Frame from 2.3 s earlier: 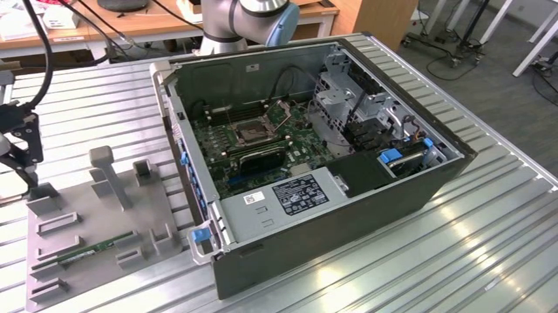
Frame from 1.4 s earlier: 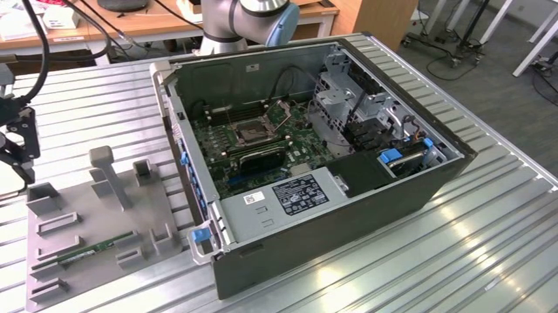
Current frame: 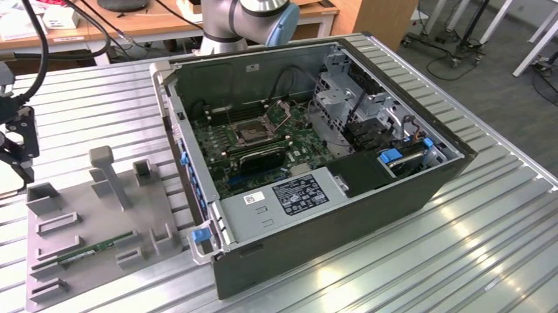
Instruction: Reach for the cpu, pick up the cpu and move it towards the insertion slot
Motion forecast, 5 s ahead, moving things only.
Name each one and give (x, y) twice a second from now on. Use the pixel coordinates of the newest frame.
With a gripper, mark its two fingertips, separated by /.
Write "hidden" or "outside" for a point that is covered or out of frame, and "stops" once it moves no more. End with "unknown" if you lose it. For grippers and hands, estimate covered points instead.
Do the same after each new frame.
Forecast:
black two-finger gripper: (0, 190)/(30, 179) (0, 190)/(30, 179) (0, 190)/(29, 178) (0, 189)/(28, 178) (0, 189)/(28, 177) (0, 188)/(27, 176) (0, 187)/(26, 175) (0, 186)/(25, 174) (0, 185)/(24, 173) (0, 184)/(22, 172) (0, 182)/(20, 170)

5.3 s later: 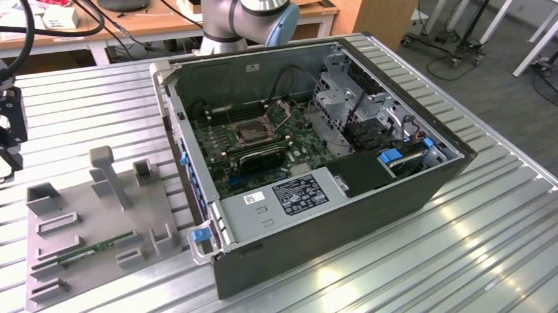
square silver CPU: (0, 171) (0, 171) (0, 171) (0, 170) (0, 169) (2, 169) (3, 168) (4, 168) (7, 167) (9, 166) (12, 166)
black two-finger gripper: (0, 181)/(18, 169) (0, 181)/(20, 169) (0, 181)/(22, 168) (0, 180)/(24, 168) (0, 179)/(27, 167) (0, 178)/(31, 166) (0, 178)/(32, 166) (0, 177)/(33, 165) (0, 176)/(36, 164) (0, 176)/(39, 164) (0, 175)/(41, 163)

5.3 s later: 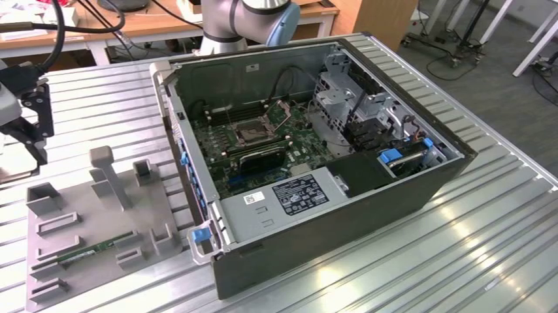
square silver CPU: (13, 165) (14, 165) (16, 164) (17, 164) (18, 163) (20, 163) (22, 163) (24, 162) (29, 161) (33, 160) (37, 159)
black two-finger gripper: (0, 175)/(43, 163) (0, 175)/(44, 162) (0, 174)/(44, 162) (0, 174)/(46, 162) (0, 174)/(47, 162) (0, 173)/(48, 161) (0, 173)/(50, 161) (2, 172)/(52, 160) (6, 171)/(56, 159) (10, 170)/(61, 158) (14, 169)/(65, 157)

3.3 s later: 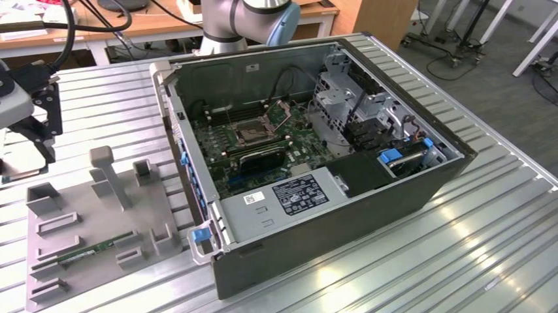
square silver CPU: (23, 163) (27, 162) (31, 161) (36, 160) (40, 159) (46, 158) (52, 156) (59, 154) (67, 153) (72, 151) (70, 148)
black two-finger gripper: (0, 172)/(51, 161) (4, 171)/(55, 160) (8, 170)/(59, 159) (12, 169)/(63, 158) (17, 168)/(67, 157) (22, 167)/(72, 156) (29, 166)/(78, 154) (36, 165)/(84, 153) (44, 163)/(91, 152) (49, 161)/(96, 151) (47, 157)/(94, 147)

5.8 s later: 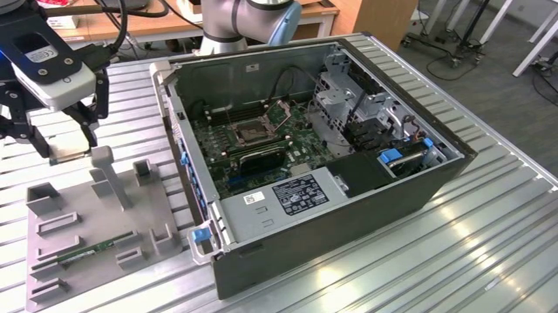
square silver CPU: (69, 147) (71, 146) (73, 145) (77, 144) (83, 143) (89, 142) (95, 141) (100, 140) (104, 138) (108, 137) (114, 136)
black two-finger gripper: (45, 156)/(93, 145) (48, 155)/(95, 145) (50, 155)/(97, 144) (54, 154)/(101, 144) (61, 152)/(107, 142) (67, 151)/(112, 141) (73, 150)/(118, 140) (78, 148)/(123, 139) (82, 147)/(126, 138) (87, 146)/(131, 136) (94, 145)/(136, 135)

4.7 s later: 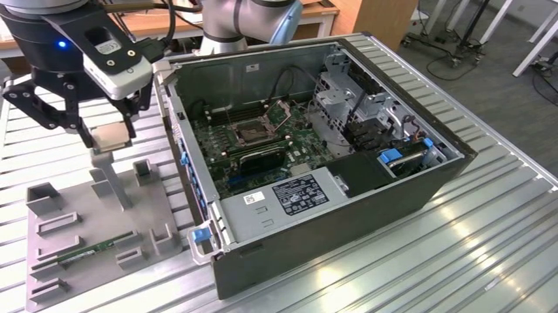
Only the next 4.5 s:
square silver CPU: (111, 136) (117, 135) (122, 134) (127, 134) (131, 133) (135, 132) (138, 131) (140, 131) stops
black two-finger gripper: (90, 146)/(133, 136) (96, 144)/(139, 135) (102, 143)/(144, 133) (107, 142)/(148, 133) (112, 141)/(152, 132) (116, 140)/(156, 131) (119, 140)/(159, 130) (121, 139)/(161, 130) stops

